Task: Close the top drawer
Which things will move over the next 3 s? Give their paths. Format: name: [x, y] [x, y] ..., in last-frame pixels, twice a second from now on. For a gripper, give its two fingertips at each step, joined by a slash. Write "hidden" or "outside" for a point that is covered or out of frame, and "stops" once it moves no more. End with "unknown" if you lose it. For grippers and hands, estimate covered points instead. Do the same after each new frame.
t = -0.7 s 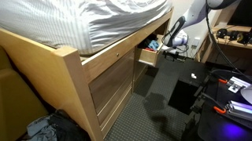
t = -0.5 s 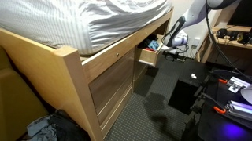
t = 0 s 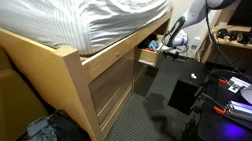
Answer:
wooden drawer: [150, 49] [150, 49] [150, 49] [150, 49] [144, 48] [140, 47] [138, 46]
gripper: [173, 61]/[166, 58] [179, 68]/[170, 66] [180, 68]/[172, 66] [169, 57]/[162, 53] [160, 48]/[154, 42] [160, 49]/[154, 43] [166, 57]/[158, 53]

